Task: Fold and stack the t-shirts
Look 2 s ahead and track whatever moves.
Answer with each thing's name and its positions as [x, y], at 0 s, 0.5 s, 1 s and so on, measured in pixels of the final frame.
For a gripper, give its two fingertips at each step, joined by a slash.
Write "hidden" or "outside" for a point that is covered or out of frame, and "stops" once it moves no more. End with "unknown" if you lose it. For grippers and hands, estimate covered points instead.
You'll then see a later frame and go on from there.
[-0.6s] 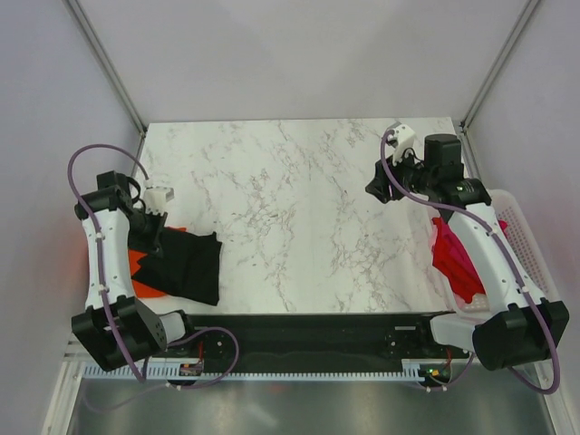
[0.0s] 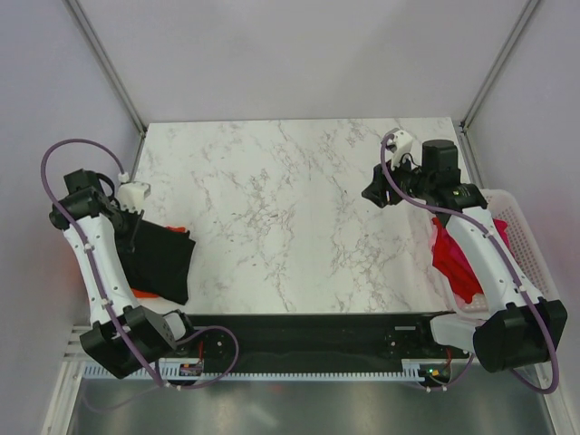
robot's left gripper: [132, 250]/[132, 250] [115, 260]/[115, 260] [108, 260]/[108, 260] [80, 231]/[117, 232] [149, 184]/[180, 190]
robot's right gripper: [363, 193]/[373, 185] [361, 192]/[372, 185] [360, 192]/[371, 185] [362, 191]/[376, 182] [364, 190]/[388, 177]

